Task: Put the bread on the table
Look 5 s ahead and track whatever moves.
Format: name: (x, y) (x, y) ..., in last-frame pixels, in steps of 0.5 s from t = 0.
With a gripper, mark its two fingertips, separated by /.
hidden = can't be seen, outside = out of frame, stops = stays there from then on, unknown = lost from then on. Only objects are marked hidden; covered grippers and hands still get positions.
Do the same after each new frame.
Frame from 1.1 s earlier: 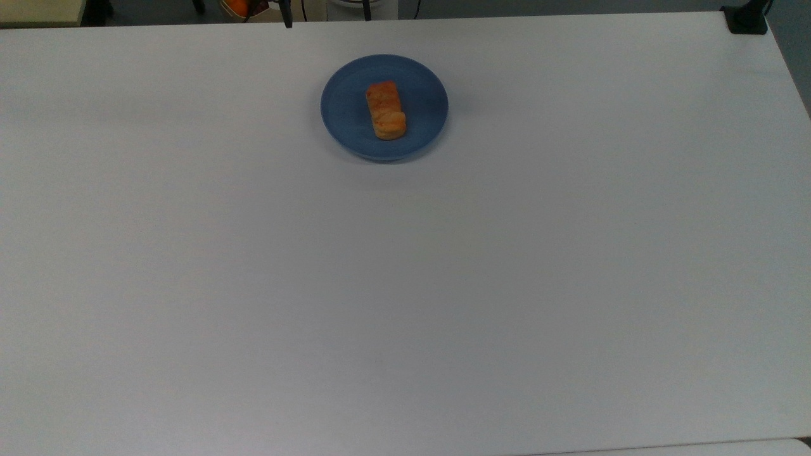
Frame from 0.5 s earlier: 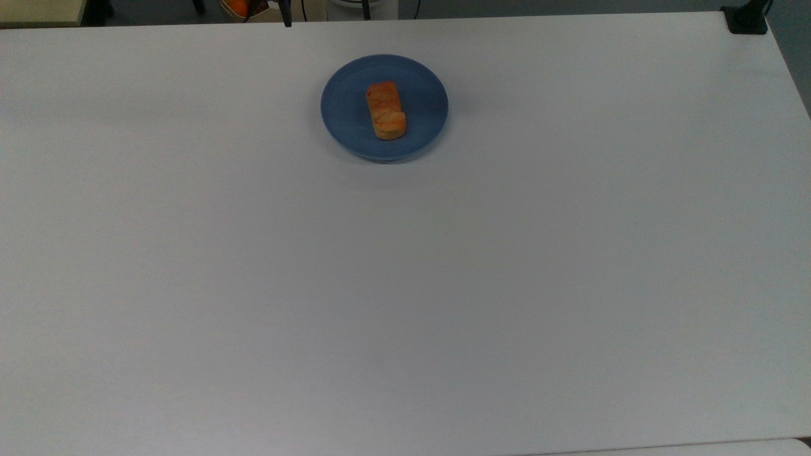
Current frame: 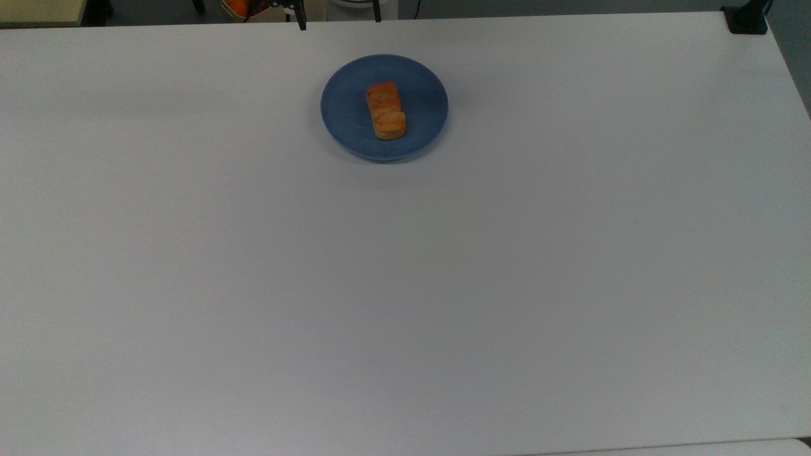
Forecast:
toasted bread piece: (385, 110) (385, 110) (385, 110) (385, 110) (385, 110) (386, 107) (389, 101) (421, 104) (533, 164) (608, 220) (623, 247)
gripper: (307, 34)/(375, 23) (349, 13)/outside (355, 35)/(408, 16) (360, 79)/(408, 63) (365, 108)/(413, 93) (379, 110)/(401, 103) (381, 97)/(395, 93) (404, 94)/(422, 88) (526, 167)/(547, 160) (613, 218)/(633, 211) (619, 241)/(642, 233)

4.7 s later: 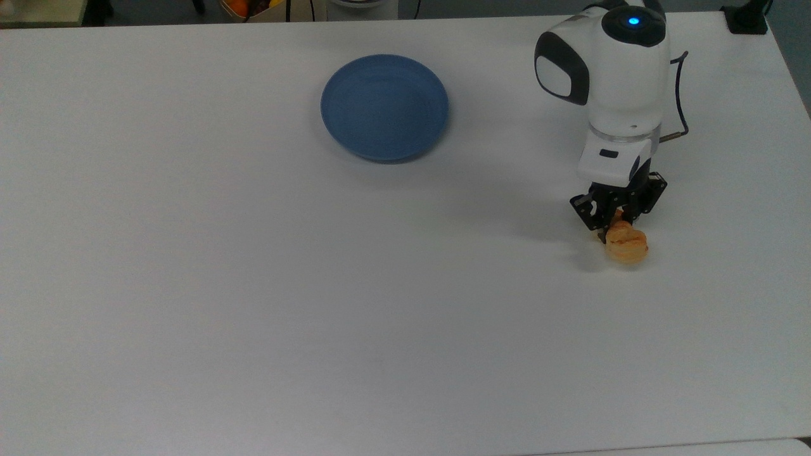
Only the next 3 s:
toasted bread piece: (622, 237) (623, 253) stops
gripper: (617, 231)/(637, 224) (616, 245)/(651, 232) (607, 230)/(668, 211) (463, 101)/(534, 98) outside/(389, 4) (340, 43)/(409, 45) (305, 55)/(377, 53)

